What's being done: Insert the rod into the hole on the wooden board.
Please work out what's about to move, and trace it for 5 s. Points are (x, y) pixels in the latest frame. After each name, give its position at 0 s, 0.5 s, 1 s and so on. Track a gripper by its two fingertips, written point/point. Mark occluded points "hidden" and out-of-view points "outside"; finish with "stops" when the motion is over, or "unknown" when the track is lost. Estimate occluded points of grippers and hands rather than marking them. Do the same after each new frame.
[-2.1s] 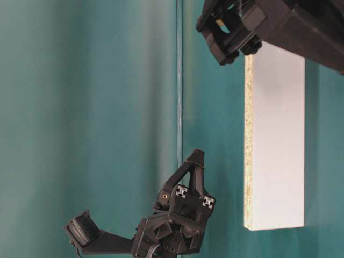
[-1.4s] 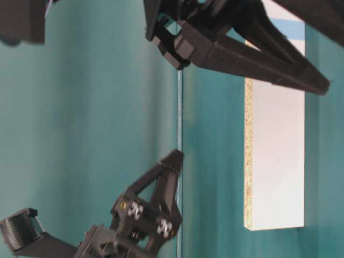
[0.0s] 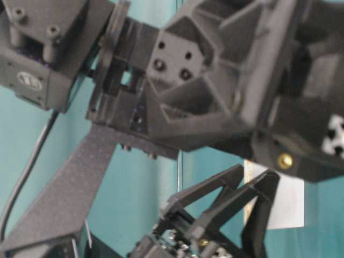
left gripper: (275, 173)/(241, 166) (282, 175)/(246, 168) (288, 177)/(251, 171) (292, 178)/(254, 172) (295, 179)/(257, 173) (298, 180)/(259, 174) (301, 181)/(260, 175) (304, 181)/(261, 176) stops
right gripper: (343, 215)/(343, 193) (343, 239)/(343, 214) (343, 257)/(343, 233) (343, 257)/(343, 240) (343, 257)/(343, 244) (343, 257)/(343, 246) (343, 257)/(343, 248) (343, 257)/(343, 250) (343, 257)/(343, 251) (343, 257)/(343, 257) (343, 257)/(343, 257)

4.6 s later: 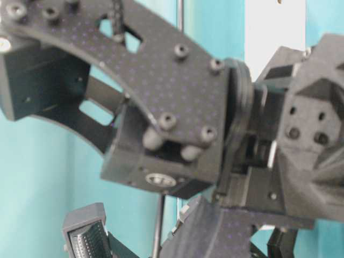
wooden dowel rod: hidden hidden hidden hidden (288, 186) (219, 175) (170, 144) (132, 132) (132, 120) (138, 98) (144, 76)
left gripper: (304, 181)/(261, 176) (304, 181)/(262, 177) (305, 182)/(262, 177) (307, 182)/(262, 178) (308, 182)/(263, 178) (310, 183)/(263, 178) (294, 175)/(254, 174) (290, 172)/(254, 172) (288, 172)/(256, 173) (287, 172)/(260, 174) (286, 172)/(263, 174)
right gripper: (343, 257)/(343, 257) (343, 257)/(343, 257) (343, 257)/(343, 257) (328, 245)/(327, 240) (282, 216)/(280, 207) (209, 202)/(210, 194) (154, 166)/(159, 158) (113, 149)/(120, 143) (112, 134)/(119, 128) (119, 111)/(126, 106) (125, 89)/(132, 83)

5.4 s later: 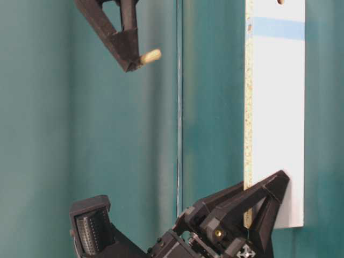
wooden dowel rod: (149, 58) (174, 49) (200, 40) (218, 32) (229, 28) (234, 31) (233, 35) (238, 34) (242, 32) (244, 31) (244, 30)
right gripper: (130, 70)/(138, 65) (156, 61)/(164, 56) (182, 53)/(190, 47) (199, 45)/(207, 40) (211, 42)/(219, 36) (216, 45)/(224, 39) (215, 49)/(224, 43) (220, 49)/(229, 43) (224, 48)/(232, 42) (227, 48)/(236, 42) (227, 45)/(236, 39)

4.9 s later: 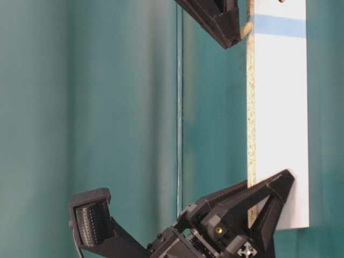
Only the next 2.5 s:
wooden dowel rod: (245, 31) (241, 27) (244, 24) (248, 26) hidden hidden
right gripper: (228, 47)/(237, 41) (223, 36)/(231, 31) (226, 29)/(235, 23) (233, 33)/(242, 27) (239, 35)/(249, 29) (240, 37)/(250, 30)

